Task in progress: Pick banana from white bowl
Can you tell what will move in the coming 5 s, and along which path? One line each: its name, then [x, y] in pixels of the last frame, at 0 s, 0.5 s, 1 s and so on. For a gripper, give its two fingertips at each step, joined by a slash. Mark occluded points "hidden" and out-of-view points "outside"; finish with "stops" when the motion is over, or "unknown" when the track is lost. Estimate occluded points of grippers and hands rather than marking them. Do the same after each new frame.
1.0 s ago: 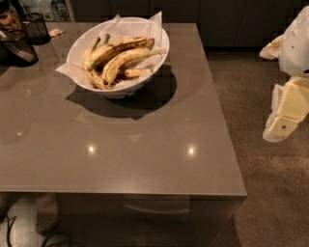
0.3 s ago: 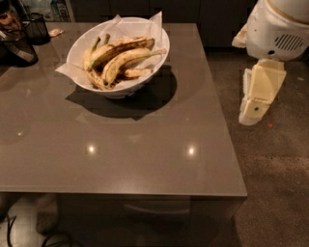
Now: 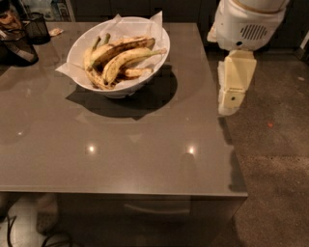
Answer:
robot gripper: [225, 112]/[210, 39] [218, 105]/[203, 32] [203, 92]/[187, 21] [182, 77]/[164, 11] [176, 73]/[158, 8] [161, 63]/[147, 6] [149, 56]/[139, 9] [140, 56]/[135, 18] [138, 61]/[136, 28] [139, 63]/[139, 35] [143, 63]/[142, 38]

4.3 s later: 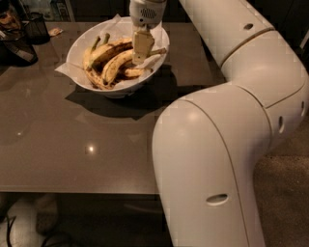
spotted yellow banana: [127, 60] [127, 60] [127, 60] [127, 60] [127, 60] [127, 61] [126, 62] [129, 59] [137, 57] [136, 56] [141, 58]
robot gripper: [138, 63]/[138, 35] [142, 63]/[141, 37] [146, 64]/[145, 39] [147, 65]/[146, 41] [142, 67]/[142, 44] [138, 67]/[139, 46] [137, 65]/[139, 50] [141, 61]/[141, 46] [150, 60]/[149, 44] [148, 59]/[147, 42] [154, 60]/[153, 42]

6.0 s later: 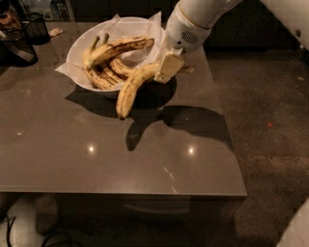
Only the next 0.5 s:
spotted yellow banana: [145, 80] [150, 90]
robot gripper: [161, 81]/[160, 65] [168, 92]/[168, 72]

